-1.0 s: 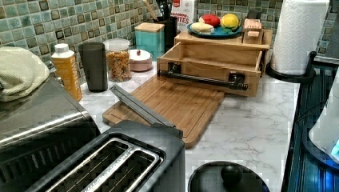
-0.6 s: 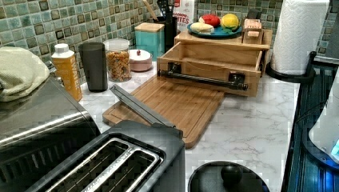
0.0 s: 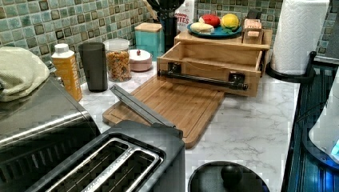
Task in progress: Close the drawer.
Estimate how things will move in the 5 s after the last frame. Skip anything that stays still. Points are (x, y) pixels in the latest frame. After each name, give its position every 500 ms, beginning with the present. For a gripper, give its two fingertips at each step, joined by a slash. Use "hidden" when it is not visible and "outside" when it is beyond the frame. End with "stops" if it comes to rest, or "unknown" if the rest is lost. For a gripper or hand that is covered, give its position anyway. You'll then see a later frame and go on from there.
wooden drawer with black handle: (211, 67) (211, 67) (211, 67) (211, 67) (211, 67) (212, 66) (214, 63) (219, 56) (222, 51) stops
black robot gripper: (167, 34)/(170, 33) (166, 52)/(168, 51) (163, 71)/(166, 69) (175, 82)/(177, 81) (190, 91)/(192, 90) (196, 91)/(199, 89) (201, 84)/(204, 83) (208, 74)/(211, 72) (213, 66)/(216, 65) stops

